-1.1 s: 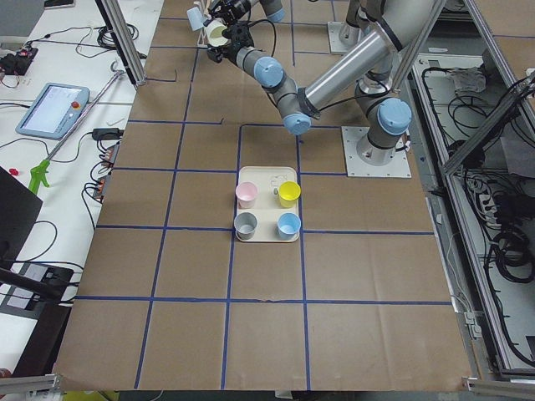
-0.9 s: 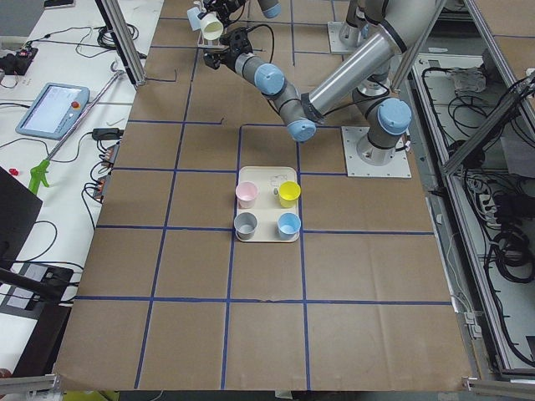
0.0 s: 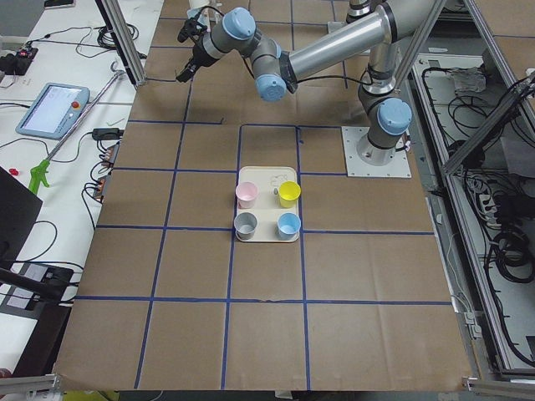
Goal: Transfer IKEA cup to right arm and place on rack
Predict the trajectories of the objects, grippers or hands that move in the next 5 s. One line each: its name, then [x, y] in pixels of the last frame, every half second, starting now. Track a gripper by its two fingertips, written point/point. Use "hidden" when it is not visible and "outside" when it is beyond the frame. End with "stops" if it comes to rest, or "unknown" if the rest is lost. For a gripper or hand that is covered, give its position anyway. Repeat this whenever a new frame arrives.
robot's left gripper: [179, 80]/[191, 63] [210, 89]/[215, 71] [241, 79]/[243, 63] [242, 74]/[244, 57] [239, 73]/[241, 56] stops

